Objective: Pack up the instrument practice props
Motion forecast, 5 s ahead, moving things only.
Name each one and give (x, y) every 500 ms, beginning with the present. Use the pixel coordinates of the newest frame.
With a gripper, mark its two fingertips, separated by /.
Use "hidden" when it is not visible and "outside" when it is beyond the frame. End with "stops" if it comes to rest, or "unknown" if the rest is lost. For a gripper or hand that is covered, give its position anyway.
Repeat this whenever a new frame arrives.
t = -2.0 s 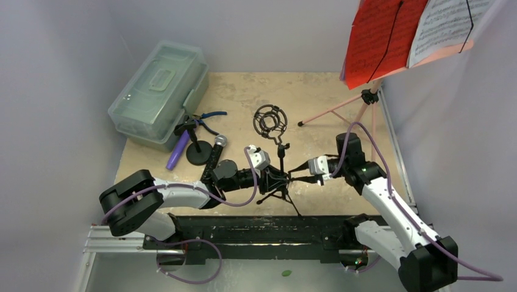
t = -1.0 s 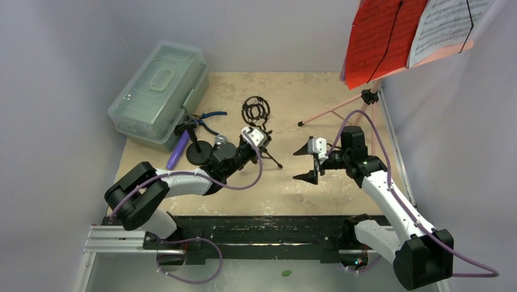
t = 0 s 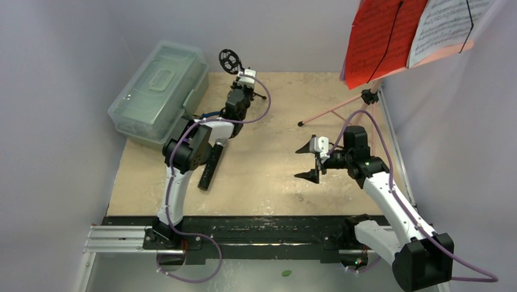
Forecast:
pink music stand: (392, 69) (392, 69) (392, 69) (392, 69) (392, 69) (392, 69) (392, 69) (391, 69) (369, 71) (346, 74) (323, 76)
red music sheet: (382, 36) (382, 36) (382, 36) (382, 36) (382, 36) (382, 36) (382, 36) (381, 36) (359, 41) (337, 46) (315, 51)
lavender music sheet: (379, 35) (379, 35) (379, 35) (379, 35) (379, 35) (379, 35) (379, 35) (377, 35) (356, 40) (334, 44) (312, 49)
white music sheet: (448, 23) (448, 23) (448, 23) (448, 23) (448, 23) (448, 23) (448, 23) (446, 23) (419, 24) (391, 25) (363, 26)
robot's left gripper: (246, 80)/(249, 81) (236, 92)/(252, 96) (243, 101)/(260, 109) (239, 122)/(254, 134) (231, 123)/(248, 136) (229, 124)/(246, 136) (228, 125)/(245, 137) (228, 126)/(245, 138) (228, 126)/(245, 138) (226, 126)/(244, 137) (232, 126)/(247, 140)
robot's right gripper: (294, 175)/(295, 152) (295, 175)/(296, 152) (301, 175)/(302, 152) (311, 169)/(319, 146) (337, 133)/(360, 122) (356, 106)/(384, 104) (362, 88)/(389, 86) (370, 74)/(379, 72) (348, 75)/(353, 74) (310, 81)/(315, 79) (300, 97)/(316, 88)

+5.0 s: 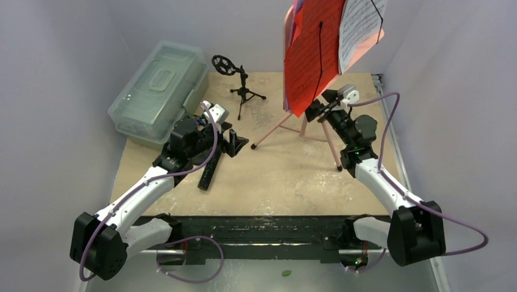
pink music stand: (321, 77) (321, 76) (321, 77) (314, 79) (310, 79) stops
red music sheet: (313, 52) (313, 51) (313, 52) (300, 54) (289, 55) stops
lavender music sheet: (310, 49) (311, 48) (310, 49) (298, 51) (288, 52) stops
white music sheet: (360, 26) (360, 25) (360, 26) (356, 30) (354, 35) stops
robot's left gripper: (232, 126)/(248, 140) (234, 126)/(249, 141) (235, 127)/(249, 142) (235, 127)/(250, 142) (233, 127)/(248, 141) (223, 137)/(235, 149) (222, 123)/(228, 135) (249, 135)/(258, 146) (281, 183)/(298, 207) (265, 137)/(294, 146) (264, 120)/(292, 123)
robot's right gripper: (301, 98)/(318, 88) (314, 116)/(330, 104) (317, 128)/(323, 123) (305, 134)/(309, 130) (303, 145)/(313, 132) (306, 144)/(317, 130) (307, 146)/(317, 132) (308, 145)/(319, 131) stops

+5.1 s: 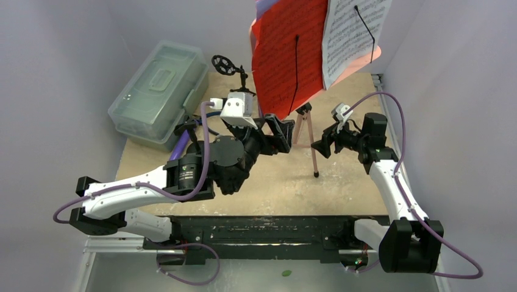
red music sheet: (288, 55) (288, 53) (287, 52) (287, 53) (286, 56) (281, 60) (269, 65) (253, 70) (251, 71) (260, 66) (270, 62)
lavender music sheet: (288, 52) (288, 52) (287, 51) (287, 52) (287, 53) (284, 55) (272, 58) (257, 63) (258, 64) (263, 62) (269, 60)
pink music sheet: hidden (287, 52) (286, 51) (286, 51) (286, 52) (283, 54) (272, 57) (259, 61) (259, 62) (264, 61) (269, 60)
robot's left gripper: (265, 118)/(293, 120) (268, 113)/(289, 114) (267, 106)/(280, 106) (271, 109)/(274, 109) (267, 110)/(268, 110) (242, 109)/(243, 109) (224, 116)/(225, 117) (214, 126)/(215, 126) (211, 127)/(212, 128) (232, 128)/(233, 129) (232, 120)/(239, 126)

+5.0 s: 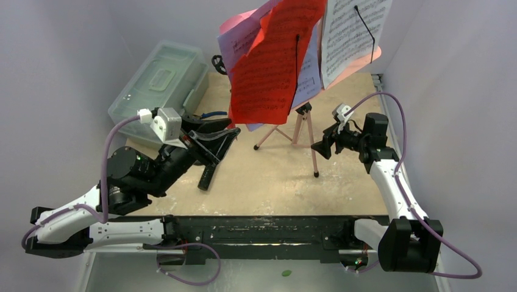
red music sheet: (271, 61) (264, 65) (265, 65) (259, 65) (259, 89) (258, 163) (263, 200) (276, 200) stops
robot's left gripper: (231, 120)/(240, 127) (222, 102)/(244, 117) (231, 91)/(234, 93) (222, 71)/(223, 72) (226, 43)/(227, 44) (216, 106)/(216, 108) (257, 194)/(258, 195) (261, 197)/(261, 197) (263, 194)/(263, 194) (266, 192)/(267, 192) (267, 192)/(267, 192)
robot's right gripper: (311, 145)/(323, 131) (311, 146)/(323, 131) (311, 146)/(323, 131) (311, 146)/(323, 131) (311, 145)/(323, 131) (311, 147)/(322, 132) (314, 156)/(324, 137) (313, 168)/(319, 147) (318, 177)/(321, 151) (313, 186)/(311, 158) (315, 183)/(315, 154)

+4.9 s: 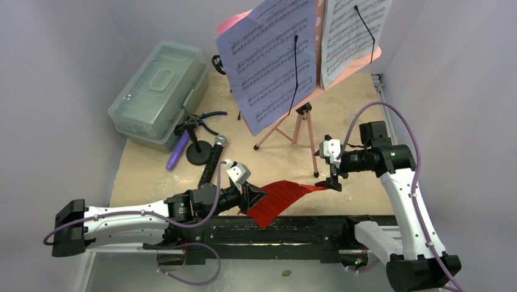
red music sheet: (279, 199) (282, 198) (288, 191) (298, 187) (322, 167) (341, 137) (340, 114) stops
robot's left gripper: (267, 192)/(267, 192) (267, 191)/(268, 192) (277, 188)/(277, 189) (279, 188)/(279, 189) (256, 172)/(272, 188) (237, 175)/(256, 190) (229, 176)/(248, 188) (227, 175)/(244, 187) (234, 164)/(249, 181) (244, 143)/(256, 163) (236, 118)/(253, 131)
robot's right gripper: (315, 184)/(314, 155) (318, 179)/(319, 148) (315, 186)/(315, 157) (315, 166)/(316, 165) (359, 140)/(360, 140) (368, 111)/(369, 111) (364, 97)/(364, 97) (360, 93)/(380, 94) (343, 112)/(365, 109) (329, 138)/(349, 129) (329, 142)/(349, 133)

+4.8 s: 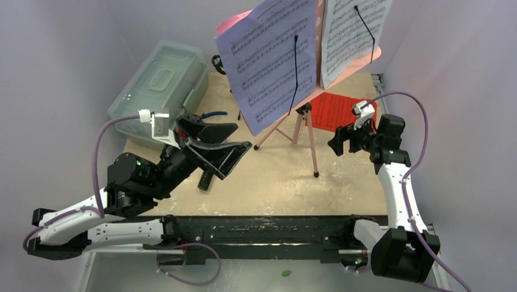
lavender music sheet: (270, 61) (270, 61) (270, 61) (269, 63) (273, 56) (271, 49) (262, 44) (214, 42) (255, 66) (296, 135) (298, 166)
robot's left gripper: (239, 125)/(252, 142) (247, 120)/(266, 132) (252, 118)/(270, 128) (264, 108)/(269, 111) (262, 99)/(263, 100) (247, 80)/(248, 80) (230, 62)/(231, 63) (187, 53)/(188, 54) (215, 101)/(215, 102) (254, 154)/(255, 155) (265, 176)/(265, 177)
robot's right gripper: (328, 142)/(348, 133) (329, 142)/(349, 133) (329, 142)/(349, 133) (329, 142)/(349, 132) (329, 142)/(349, 132) (328, 143)/(348, 132) (328, 143)/(348, 133) (327, 144)/(346, 134) (327, 145)/(346, 134) (323, 149)/(340, 135) (321, 153)/(336, 137)

